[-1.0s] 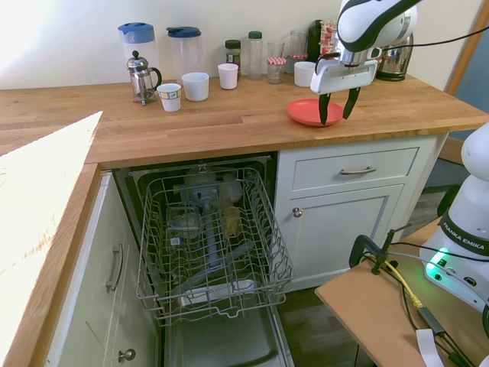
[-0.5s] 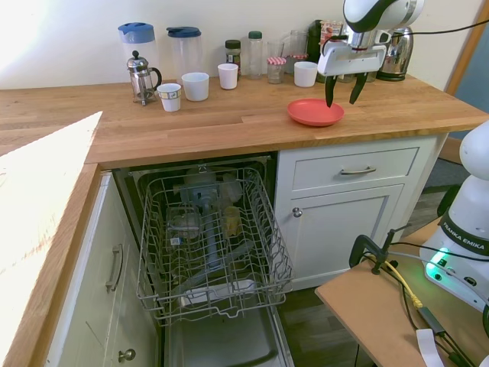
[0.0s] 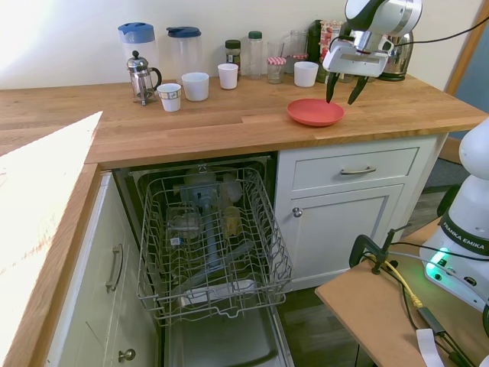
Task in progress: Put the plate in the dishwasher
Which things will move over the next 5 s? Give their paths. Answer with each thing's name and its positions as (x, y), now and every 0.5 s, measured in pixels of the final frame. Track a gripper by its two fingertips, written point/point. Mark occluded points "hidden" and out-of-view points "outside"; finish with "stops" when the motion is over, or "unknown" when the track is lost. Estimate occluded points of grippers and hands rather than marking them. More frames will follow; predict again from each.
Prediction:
red plate: (316, 112) (316, 112) (313, 112) (310, 112) (308, 112) (300, 109) (285, 69) (258, 134) (231, 198) (208, 244) (193, 251)
gripper: (351, 103)/(331, 101) (347, 111)/(328, 106) (340, 114)/(324, 108) (339, 114)/(323, 108) (331, 111)/(330, 111) (324, 101)/(324, 101) (307, 47)/(307, 47) (253, 88)/(253, 88) (231, 159)/(231, 159) (189, 231)/(189, 231) (180, 214)/(180, 214)

